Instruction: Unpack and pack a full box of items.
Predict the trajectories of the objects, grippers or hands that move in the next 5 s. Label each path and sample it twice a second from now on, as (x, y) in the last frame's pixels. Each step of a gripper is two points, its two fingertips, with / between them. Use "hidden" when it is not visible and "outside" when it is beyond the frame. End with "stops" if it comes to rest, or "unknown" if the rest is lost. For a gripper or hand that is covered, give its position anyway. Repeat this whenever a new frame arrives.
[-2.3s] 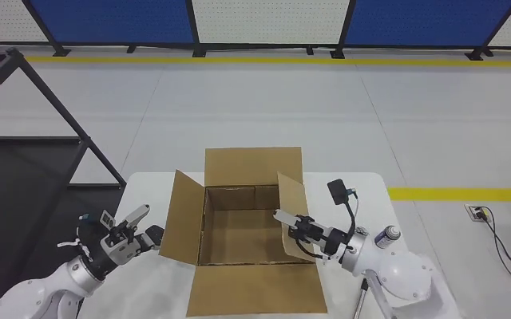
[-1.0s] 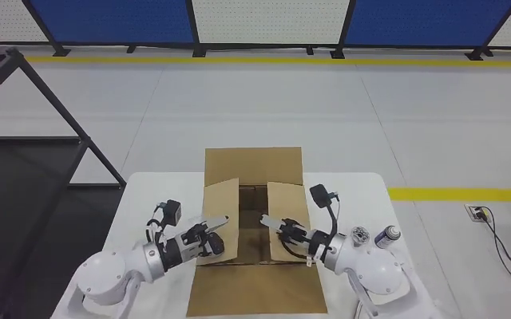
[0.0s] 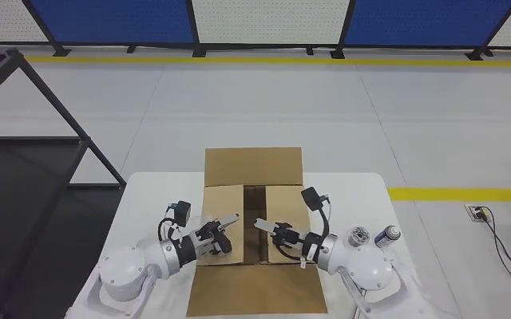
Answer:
brown cardboard box: (253, 230) (253, 230) (253, 230) (253, 230) (253, 230) (253, 230) (253, 230) (252, 230) (248, 230) (245, 231) (241, 231)
robot's left gripper: (227, 243)/(237, 213) (228, 245)/(240, 214) (229, 243)/(240, 213) (224, 239)/(230, 211) (221, 240)/(225, 210) (209, 234)/(203, 205) (176, 230)/(148, 204) (172, 220)/(135, 195) (141, 212)/(87, 191) (141, 212)/(87, 191) (112, 208)/(40, 197)
robot's right gripper: (255, 220)/(276, 232) (254, 220)/(278, 235) (253, 218)/(276, 231) (259, 220)/(278, 229) (260, 219)/(279, 228) (260, 219)/(279, 229) (259, 219)/(277, 230) (234, 228)/(258, 236) (204, 231)/(232, 236) (175, 226)/(208, 224) (138, 232)/(179, 227)

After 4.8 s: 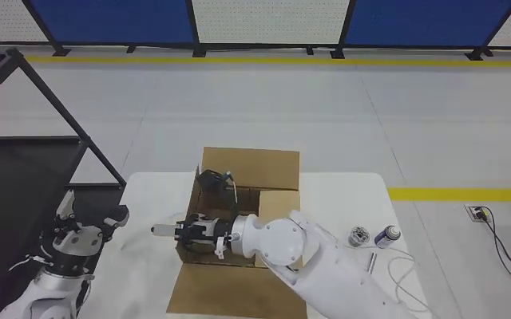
robot's left gripper: (128, 209)/(67, 191) (103, 213)/(25, 207) (110, 217)/(32, 211) (137, 217)/(66, 206) (157, 225)/(97, 211) (127, 213)/(54, 199) (130, 214)/(59, 197) (132, 211)/(65, 191) stops
robot's right gripper: (152, 228)/(190, 224) (124, 235)/(167, 229) (123, 227)/(166, 222) (183, 217)/(217, 215) (240, 216)/(267, 213) (309, 222)/(335, 230) (321, 233)/(363, 245) (345, 262)/(400, 279) (342, 263)/(396, 277) (349, 271)/(388, 282) (354, 276)/(377, 281)

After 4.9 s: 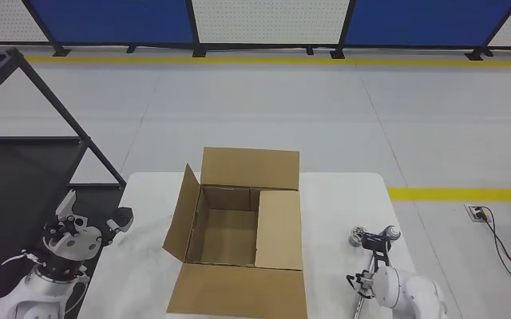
metal rod with black band: (365, 286) (365, 286) (366, 286) (366, 277) (355, 251) (339, 240) (259, 198) (216, 181) (196, 181) (177, 180) (168, 181)
robot's left gripper: (133, 212)/(68, 191) (133, 212)/(68, 191) (133, 212)/(68, 191) (133, 212)/(68, 191) (140, 216)/(78, 195) (97, 207)/(16, 194) (102, 210)/(24, 197) (104, 213)/(29, 200) (107, 215)/(31, 203) (98, 221)/(19, 212) (135, 241)/(83, 223)
robot's right gripper: (355, 276)/(377, 282) (356, 274)/(375, 279) (360, 278)/(371, 280) (369, 271)/(370, 271) (357, 234)/(359, 234) (354, 232)/(355, 232) (265, 178)/(267, 177) (226, 172)/(228, 171) (205, 168)/(207, 167) (174, 165)/(175, 165) (168, 168)/(170, 168)

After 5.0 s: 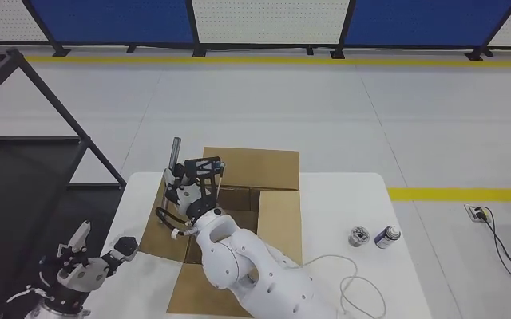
metal rod with black band: (168, 181) (180, 173) (210, 201) (216, 208) hidden hidden hidden hidden hidden hidden hidden
robot's left gripper: (135, 241)/(83, 223) (141, 236)/(100, 215) stops
robot's right gripper: (168, 168)/(170, 168) (179, 161)/(180, 161) (210, 191)/(212, 191) (216, 194)/(218, 194) (224, 205)/(225, 204) (228, 219)/(229, 218) (233, 227)/(234, 226) (232, 229)/(233, 228) (239, 232)/(241, 231) (234, 236)/(246, 227) (219, 218)/(237, 207)

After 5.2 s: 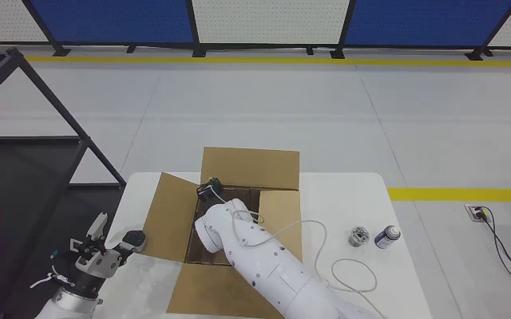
robot's right gripper: (222, 223)/(247, 209) (226, 233)/(268, 211) (239, 229)/(288, 213) (267, 223)/(324, 226) (281, 229)/(331, 241) (313, 217)/(362, 239) (358, 220)/(405, 256) (387, 221)/(424, 266) (383, 213)/(421, 252) (374, 215)/(414, 249) (371, 220)/(417, 247)

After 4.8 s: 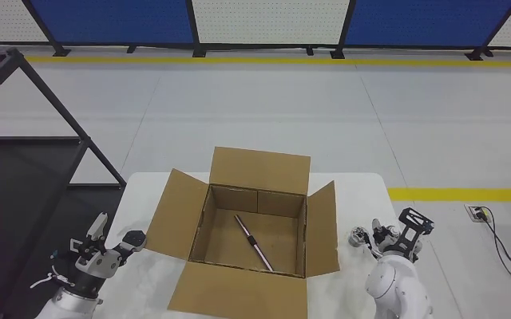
blue spray can: (387, 237) (389, 235) (390, 233) (390, 206) (345, 187) (279, 191) (266, 198) (253, 209) (259, 215) stops
robot's right gripper: (373, 218)/(418, 247) (372, 222)/(415, 247) (388, 228)/(399, 234) (393, 197)/(404, 203) (343, 185)/(356, 187) (276, 188)/(289, 188) (258, 195)/(272, 193) (239, 206)/(250, 202) (253, 213)/(263, 210) (247, 214)/(264, 209) (235, 219)/(280, 206)

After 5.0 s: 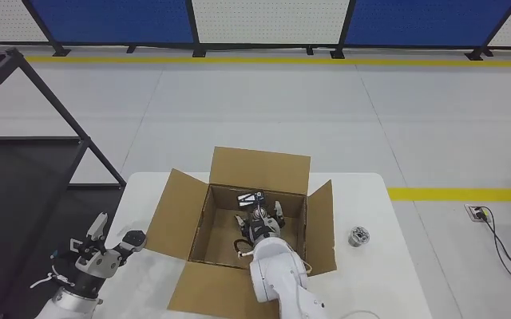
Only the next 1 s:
robot's right gripper: (235, 219)/(280, 206) (255, 220)/(326, 205) (348, 212)/(412, 224)

